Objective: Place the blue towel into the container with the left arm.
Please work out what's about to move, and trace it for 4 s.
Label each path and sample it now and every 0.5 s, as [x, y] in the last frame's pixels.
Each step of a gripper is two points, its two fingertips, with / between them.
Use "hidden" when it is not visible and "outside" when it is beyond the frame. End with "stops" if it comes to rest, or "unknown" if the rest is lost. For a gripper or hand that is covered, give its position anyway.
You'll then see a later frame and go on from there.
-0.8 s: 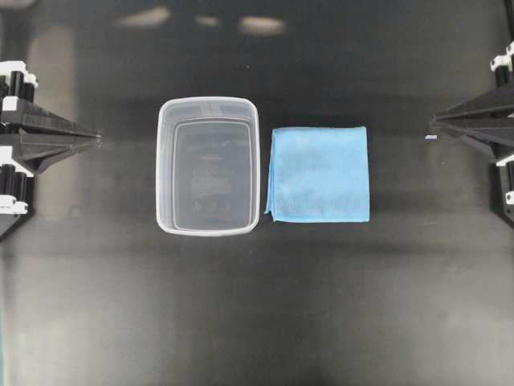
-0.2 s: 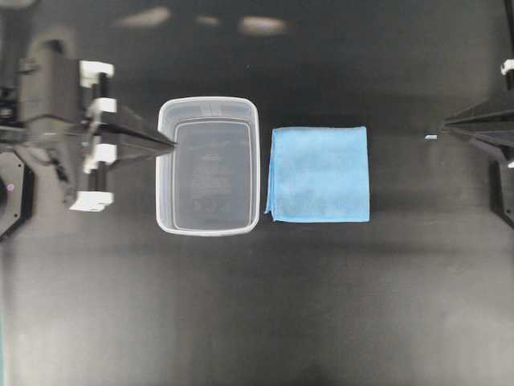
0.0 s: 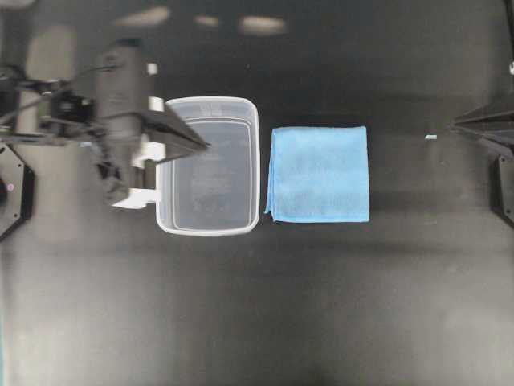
blue towel: [320, 175] [320, 175] [320, 175] [320, 175] [320, 176] [319, 166] [262, 158] [213, 158] [209, 163]
robot's left gripper: [205, 141]/[205, 146] [276, 123]/[279, 151] [325, 136]/[327, 191] [323, 155]/[324, 204] [321, 179]/[321, 192] [335, 164]/[335, 172] [257, 134]/[258, 143] [220, 151]/[220, 159] [212, 149]/[212, 169]
robot's right gripper: [460, 131]/[458, 118] [468, 158]/[460, 95] [484, 154]/[476, 89] [500, 153]/[491, 87] stops

